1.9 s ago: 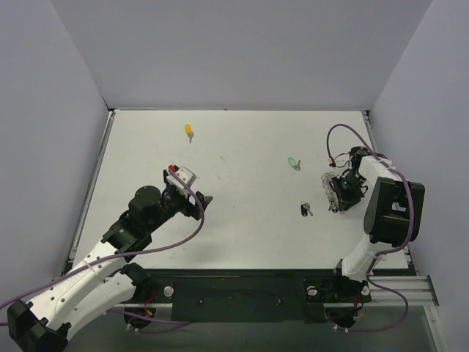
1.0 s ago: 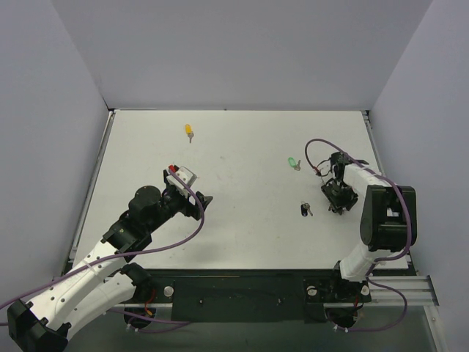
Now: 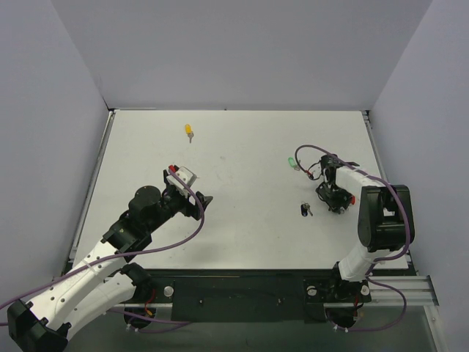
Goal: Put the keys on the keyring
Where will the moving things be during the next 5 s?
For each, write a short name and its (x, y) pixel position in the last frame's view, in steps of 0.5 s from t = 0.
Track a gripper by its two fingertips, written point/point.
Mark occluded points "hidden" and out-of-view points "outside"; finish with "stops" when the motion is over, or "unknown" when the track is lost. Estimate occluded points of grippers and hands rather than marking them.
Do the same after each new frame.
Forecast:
metal keyring with red grip and attached keys: (339, 198) (339, 198) (340, 199) (341, 199) (345, 190) (347, 184) (346, 180) (349, 183) (346, 183) (342, 176) (336, 180)
robot's left gripper: (192, 182)/(212, 197) (192, 181)/(211, 197) (192, 181)/(211, 197) (195, 182)/(213, 198) (206, 188)/(220, 208) (210, 188)/(222, 210) stops
robot's right gripper: (340, 213)/(345, 209) (340, 212)/(344, 209) (342, 211)/(344, 210) (344, 213)/(346, 212) (352, 193)/(354, 192) (355, 172)/(357, 172) (354, 164)/(356, 164) (354, 172)/(356, 172) (352, 172)/(354, 172) (335, 161)/(337, 161) (331, 162)/(332, 161)

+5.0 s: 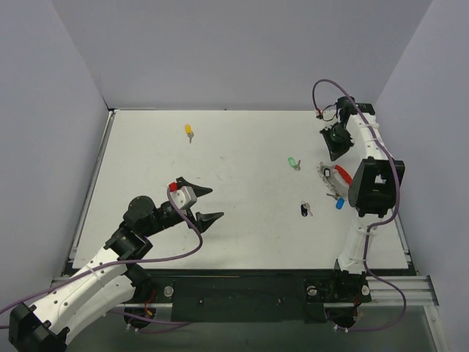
metal keyring with red grip and attached keys: (336, 180) (336, 180) (336, 180) (336, 180) (336, 180) (336, 180) (339, 181) (345, 160) (339, 151) (312, 150) (263, 199)
robot's right gripper: (331, 161)/(333, 160) (320, 168)/(328, 167) (320, 158)/(325, 158) (322, 163)/(327, 162) (323, 164)/(328, 163) (326, 165)/(329, 164) (328, 166)/(330, 166) (351, 147)/(353, 147) (346, 133)/(348, 132) (313, 138)/(315, 136) (266, 183)/(266, 181)

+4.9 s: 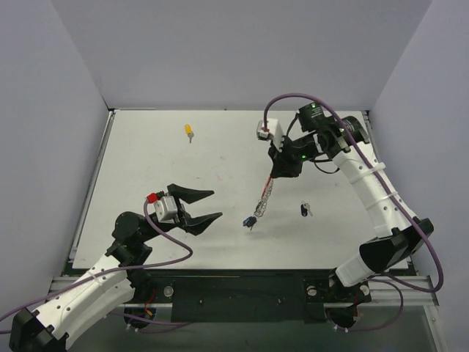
metal keyring with red grip and attached keys: (265, 196) (253, 220) (251, 221) (250, 222) (250, 221) (251, 221) (249, 221) (248, 221) (243, 215) (238, 210) (234, 206)
robot's left gripper: (214, 192)/(222, 212) (224, 203)/(229, 215) (241, 217)/(244, 224) (243, 214)/(247, 221) (245, 213)/(248, 220) (246, 213)/(250, 221) (243, 209)/(249, 222) (242, 211)/(247, 219) (236, 210)/(243, 222) (228, 204)/(239, 212) (229, 196)/(240, 202)
robot's right gripper: (272, 176)/(272, 174) (253, 209)/(252, 207) (250, 215)/(249, 213) (250, 215)/(248, 213) (249, 215)/(248, 213) (249, 215)/(248, 213) (248, 215)/(247, 213) (247, 216)/(246, 214) (240, 204)/(240, 202) (233, 193)/(234, 192) (230, 190)/(231, 188)

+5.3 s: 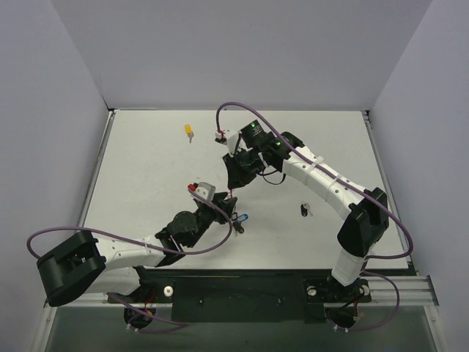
metal keyring with red grip and attached keys: (233, 205) (234, 203) (235, 201) (236, 200) (236, 199) (235, 199) (236, 199) (235, 200) (251, 199) (256, 207) (255, 216)
robot's left gripper: (226, 193)/(236, 197) (225, 190)/(234, 193) (228, 188)/(232, 190) (228, 187)/(231, 188) (228, 185)/(230, 186) (227, 185)/(229, 186) (228, 186)/(230, 187) (227, 186)/(231, 188) (217, 179)/(229, 190) (234, 196)/(238, 209) (248, 201)/(250, 209)
robot's right gripper: (229, 188)/(230, 187) (228, 189)/(230, 188) (226, 188)/(228, 187) (226, 187)/(228, 186) (226, 187)/(229, 184) (228, 186)/(229, 185) (228, 185)/(231, 183) (229, 185)/(231, 184) (246, 185)/(247, 183) (261, 201)/(261, 199) (261, 206)/(260, 204)

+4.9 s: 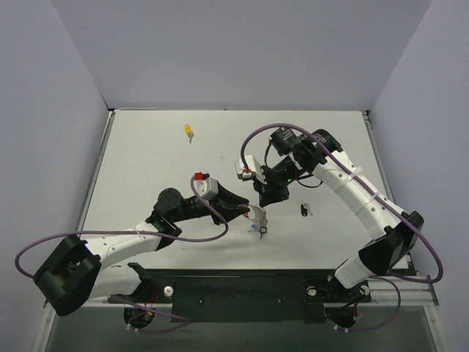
robot's left gripper: (248, 201)/(250, 209) (256, 203)/(257, 208) (256, 203)/(257, 208) (257, 204)/(257, 207) (257, 206)/(257, 206) (253, 203)/(253, 203) (250, 197)/(250, 197) (252, 197)/(252, 197) (253, 198)/(253, 198) (253, 199)/(253, 199) (241, 193)/(246, 202)
robot's right gripper: (261, 206)/(260, 204) (260, 207)/(259, 204) (260, 207)/(259, 205) (259, 207)/(259, 205) (259, 207)/(259, 205) (257, 205)/(256, 195) (260, 205)/(258, 195) (257, 204)/(255, 197) (256, 202)/(255, 196) (255, 200)/(255, 198) (258, 201)/(258, 199)

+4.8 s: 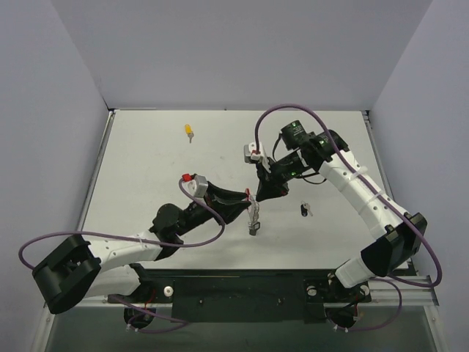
robot's left gripper: (246, 194)/(250, 201) (240, 199)/(245, 208) (251, 202)/(254, 208) (255, 200)/(257, 205) (257, 198)/(258, 202) (258, 200)/(258, 200) (249, 200)/(249, 200) (250, 201)/(250, 201) (252, 204)/(252, 204) (250, 201)/(250, 201) (249, 200)/(249, 201)
robot's right gripper: (256, 200)/(256, 199) (263, 200)/(262, 198) (263, 201)/(263, 199) (263, 202)/(263, 199) (262, 201)/(261, 199) (262, 202)/(261, 200) (265, 203)/(262, 191) (259, 207)/(256, 197) (256, 205)/(253, 195) (253, 204)/(252, 201) (253, 204)/(252, 202)

